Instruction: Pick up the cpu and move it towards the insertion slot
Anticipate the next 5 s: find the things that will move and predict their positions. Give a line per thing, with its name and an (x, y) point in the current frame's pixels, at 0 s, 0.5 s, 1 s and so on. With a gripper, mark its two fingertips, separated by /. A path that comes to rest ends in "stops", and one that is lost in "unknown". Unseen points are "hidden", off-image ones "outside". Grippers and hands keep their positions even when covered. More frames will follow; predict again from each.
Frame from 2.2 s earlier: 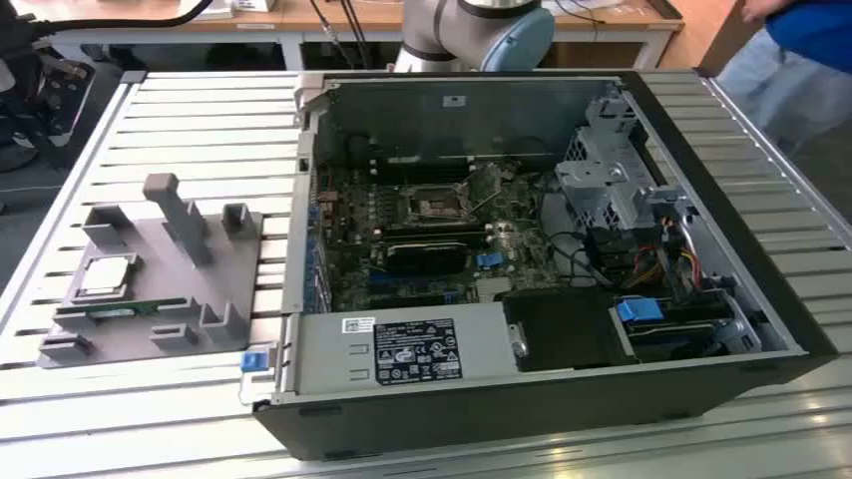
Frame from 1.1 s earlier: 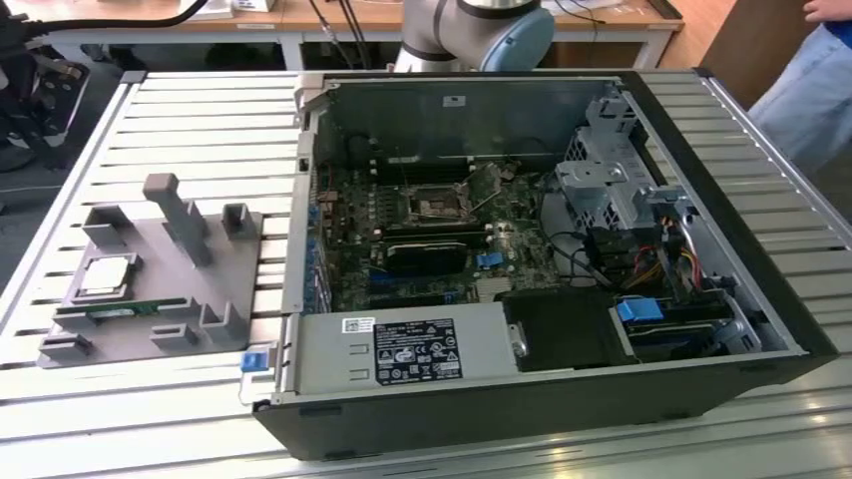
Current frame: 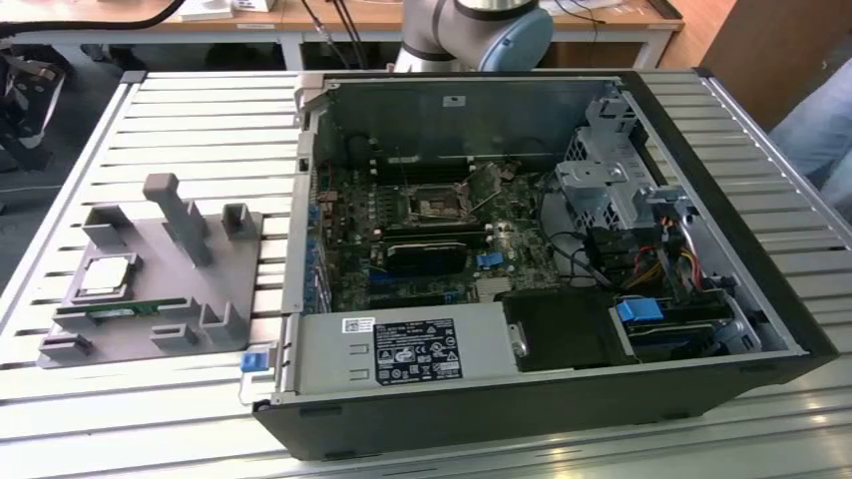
gripper: (37, 163)/(36, 163) (28, 164)/(27, 164) (30, 165)/(21, 166) (41, 169)/(6, 171) (52, 176)/outside (58, 182)/outside (59, 188)/outside (62, 194)/outside (64, 197)/(0, 203) (66, 200)/(3, 206) (68, 203)/(5, 209)

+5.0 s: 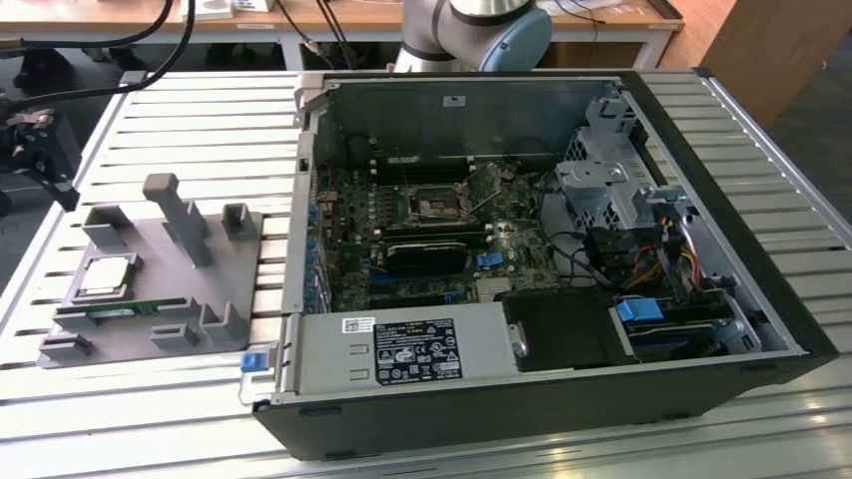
gripper: (68, 203)/(5, 209) (70, 206)/(7, 212) (72, 209)/(9, 215) (73, 212)/(11, 218) (75, 215)/(13, 221) (76, 218)/(15, 224) (78, 221)/(17, 227) (79, 224)/(19, 231) (81, 227)/(21, 234) (83, 230)/(23, 237) (85, 234)/(26, 241)

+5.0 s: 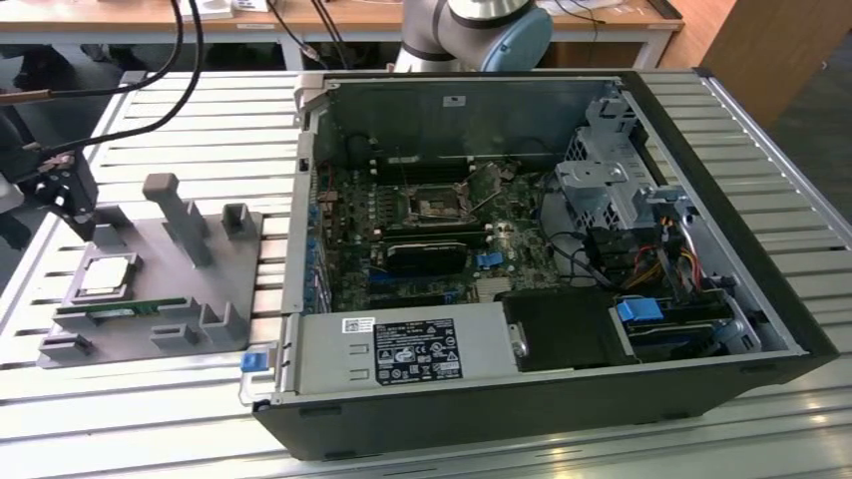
gripper: (85, 234)/(26, 241) (87, 237)/(28, 244) (89, 240)/(31, 247) (92, 244)/(34, 251) (94, 247)/(36, 255) (96, 250)/(38, 258) (97, 252)/(40, 259) (99, 254)/(42, 262) (103, 259)/(47, 266) (106, 262)/(51, 269) (111, 262)/(57, 269)

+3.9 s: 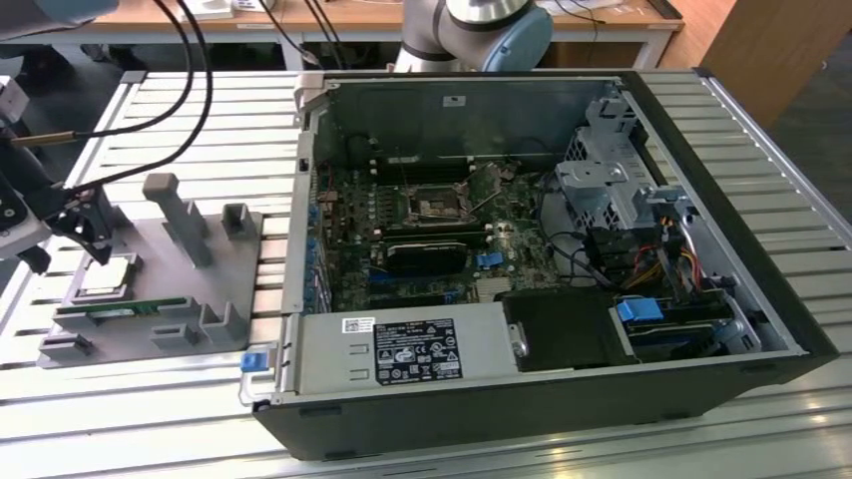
gripper: (102, 258)/(46, 265) (105, 261)/(50, 268) (110, 262)/(55, 269) (115, 263)/(62, 270) (119, 267)/(67, 273) (121, 269)/(71, 274) (124, 270)/(70, 274) (127, 271)/(71, 276) (129, 272)/(73, 276) (131, 274)/(76, 278) (129, 275)/(81, 279)

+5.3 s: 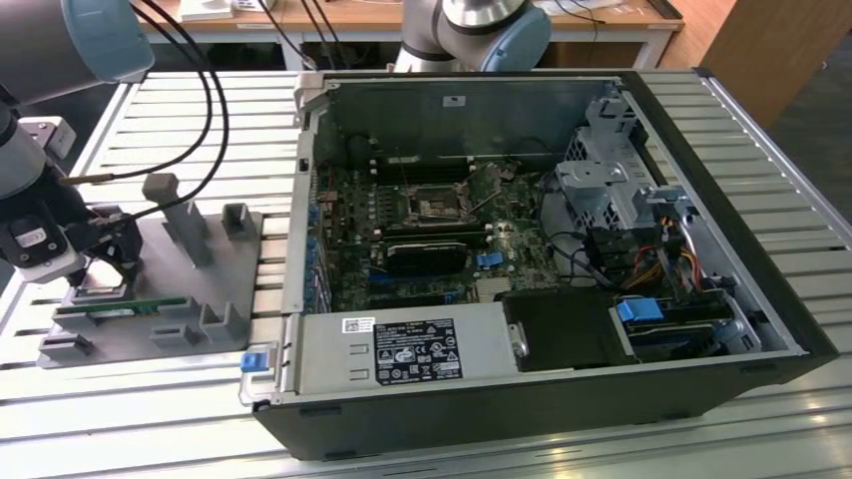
silver CPU in carrier: (104, 277) (103, 276) (103, 275) (101, 272) (99, 269) (97, 267) (95, 266) (93, 263) (90, 261) stops
gripper: (129, 276)/(81, 279) (126, 276)/(85, 279) (125, 276)/(85, 279) (123, 273)/(83, 276) (121, 271)/(81, 274) (121, 271)/(80, 274) (119, 269)/(78, 272) (117, 267)/(76, 270) (116, 265)/(74, 268) stops

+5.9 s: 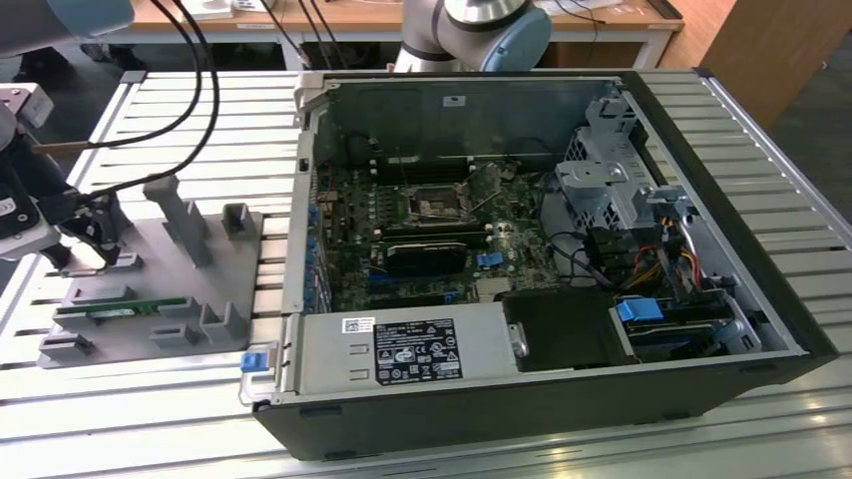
silver CPU in carrier: (84, 253) (82, 250) (79, 248) (77, 245) (75, 242) (72, 240) (71, 238) (68, 236) (66, 233) stops
gripper: (109, 258)/(67, 261) (107, 256)/(64, 259) (105, 254)/(62, 256) (104, 251)/(60, 254) (101, 249)/(57, 251) (99, 246)/(55, 249) (97, 244)/(52, 247) (95, 241)/(50, 244) (93, 239)/(48, 242) (91, 236)/(45, 239) (89, 233)/(43, 236)

